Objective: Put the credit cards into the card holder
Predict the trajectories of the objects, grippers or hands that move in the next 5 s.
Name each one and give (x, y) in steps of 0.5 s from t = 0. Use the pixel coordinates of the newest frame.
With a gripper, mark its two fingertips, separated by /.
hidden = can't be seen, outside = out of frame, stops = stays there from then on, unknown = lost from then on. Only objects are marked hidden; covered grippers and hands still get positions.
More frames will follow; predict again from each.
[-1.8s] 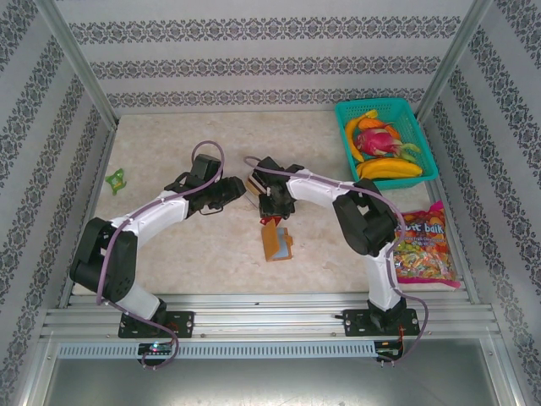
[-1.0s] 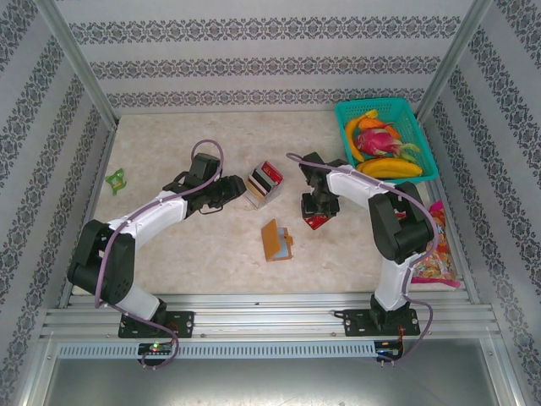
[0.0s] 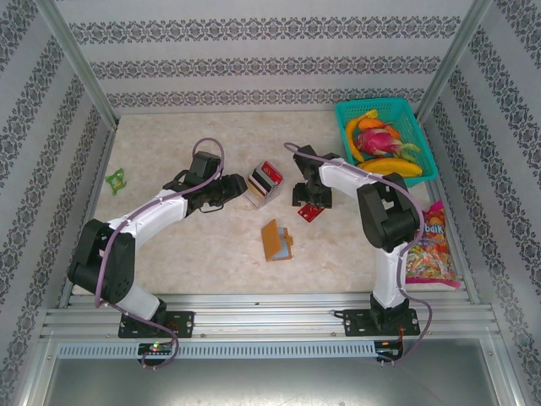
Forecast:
red credit card: (311, 211) (310, 211) (312, 216) (317, 214) (317, 214) (317, 214) (317, 213) (309, 213) (300, 214) (289, 223) (289, 223)
robot's left gripper: (232, 193)/(244, 187) (233, 193)/(245, 187) (232, 194)/(244, 188) (231, 194)/(243, 188) (232, 194)/(244, 188) (232, 193)/(245, 186) (232, 192)/(245, 186) (234, 191)/(247, 184) (258, 177)/(269, 170) (258, 185)/(270, 177) (233, 190)/(244, 180)
robot's right gripper: (300, 205)/(321, 206) (299, 207)/(324, 213) (305, 214)/(324, 216) (308, 214)/(331, 219) (308, 215)/(326, 220) (309, 215)/(325, 218) (309, 215)/(326, 217) (305, 214)/(323, 215) (293, 211)/(311, 211) (290, 216)/(311, 216) (277, 217)/(301, 221)

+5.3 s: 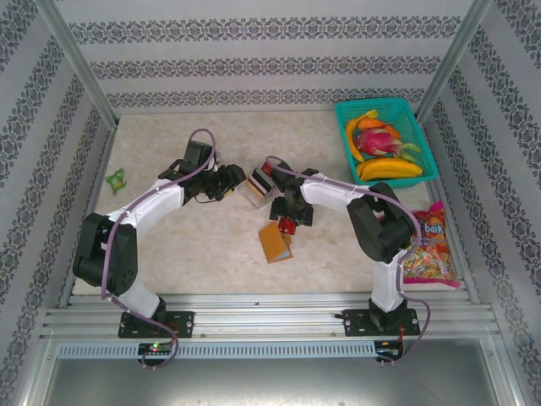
red credit card: (288, 223) (290, 225) (292, 226) (292, 220) (288, 217) (284, 214) (282, 209) (280, 206) (277, 205) stops
robot's left gripper: (234, 189)/(245, 179) (234, 189)/(245, 180) (235, 190)/(247, 181) (253, 178)/(264, 170) (266, 187)/(276, 178) (258, 199)/(269, 191) (254, 216)/(266, 212) (261, 214)/(271, 212) (255, 214)/(267, 214) (265, 208)/(275, 209) (268, 206)/(270, 206)
robot's right gripper: (278, 219)/(301, 223) (283, 221)/(300, 224) (285, 222)/(301, 224) (282, 215)/(300, 215) (276, 214)/(294, 211) (274, 211)/(291, 209) (270, 201)/(288, 201) (272, 199)/(290, 201) (268, 195)/(286, 198) stops

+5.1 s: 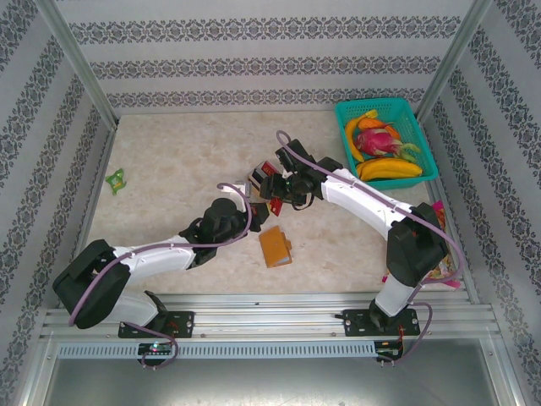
red credit card: (276, 205) (275, 201) (274, 189) (273, 179) (290, 194) (312, 222) (317, 234) (302, 236) (279, 235) (260, 234) (278, 239)
tan leather card holder: (276, 247) (276, 247) (276, 247) (276, 247) (276, 247) (276, 247) (268, 251) (263, 250) (261, 244) (260, 238) (257, 240)
robot's left gripper: (269, 205)/(269, 205) (266, 202)/(266, 202) (262, 194)/(262, 194) (263, 185)/(264, 184) (258, 197)/(264, 190) (267, 227)/(292, 223) (260, 242)/(274, 241) (264, 238)/(265, 238) (254, 232)/(255, 232) (250, 226)/(250, 226) (242, 229)/(243, 229)
robot's right gripper: (266, 194)/(283, 199) (271, 189)/(291, 196) (282, 189)/(295, 199) (275, 175)/(278, 180) (286, 182)/(287, 182) (318, 228)/(319, 228) (318, 230)/(319, 230) (305, 231)/(307, 232) (277, 230)/(278, 230) (259, 230)/(260, 230) (280, 233)/(281, 233)

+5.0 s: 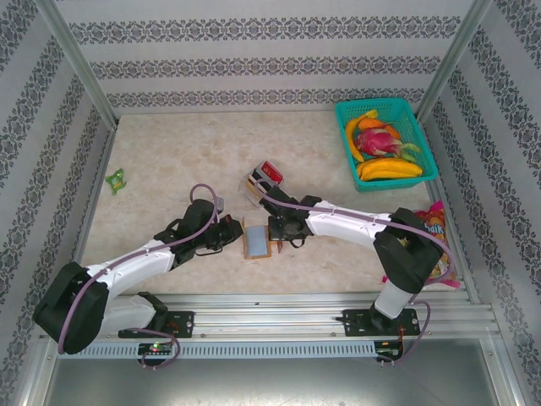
red credit card: (278, 239) (275, 236) (276, 238) (272, 239) (268, 238) (267, 242) (268, 240) (271, 237) (283, 234) (290, 234) (283, 232)
tan leather card holder: (257, 240) (254, 240) (261, 240) (266, 239) (266, 239) (264, 241) (266, 240) (267, 238) stops
robot's left gripper: (242, 229)/(243, 229) (228, 236)/(232, 235) (227, 243)/(238, 239) (233, 240)/(244, 235) (233, 241)/(244, 236) (232, 238)/(246, 230) (234, 244)/(248, 237) (247, 235)/(248, 234) stops
robot's right gripper: (280, 233)/(281, 233) (275, 227)/(276, 227) (277, 230)/(278, 230) (272, 232)/(273, 232) (267, 229)/(268, 229) (268, 235)/(268, 235) (268, 234)/(269, 234) (275, 228)/(275, 228) (291, 226)/(292, 226) (290, 227)/(291, 227) (283, 225)/(284, 225)

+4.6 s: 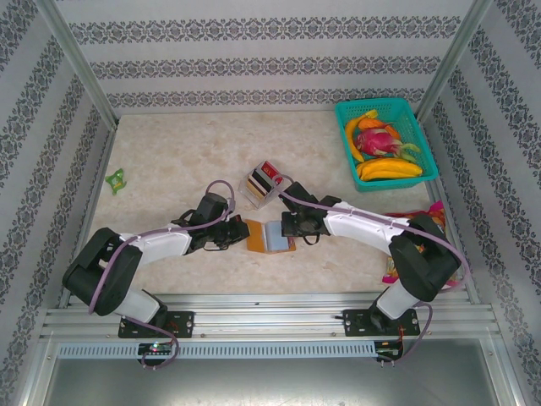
red credit card: (290, 234) (280, 231) (290, 223) (269, 228) (270, 235) stops
robot's right gripper: (290, 228)/(291, 228) (280, 225)/(281, 225) (292, 218)/(294, 218) (270, 222)/(271, 222) (272, 230)/(272, 230) (272, 229)/(273, 229) (279, 230)/(280, 230) (274, 231)/(275, 231) stops

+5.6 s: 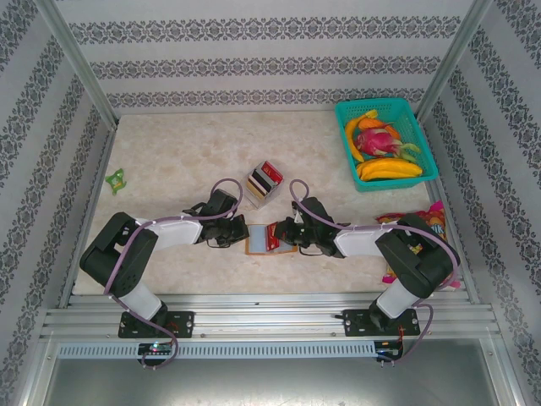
red credit card: (272, 236) (270, 237) (268, 237) (265, 238) (260, 238) stops
robot's left gripper: (247, 236)/(247, 235) (247, 236)/(247, 235) (246, 236)/(247, 235) (246, 236)/(247, 236) (246, 235)/(247, 235) (246, 236)/(246, 235) (239, 224)/(246, 222) (234, 199)/(245, 188) (240, 195)/(250, 184) stops
robot's right gripper: (274, 233)/(274, 233) (273, 236)/(273, 236) (266, 234)/(270, 236) (273, 238)/(275, 239) (267, 238)/(271, 239) (289, 239)/(293, 240) (276, 190)/(286, 189) (264, 177)/(272, 174) stops

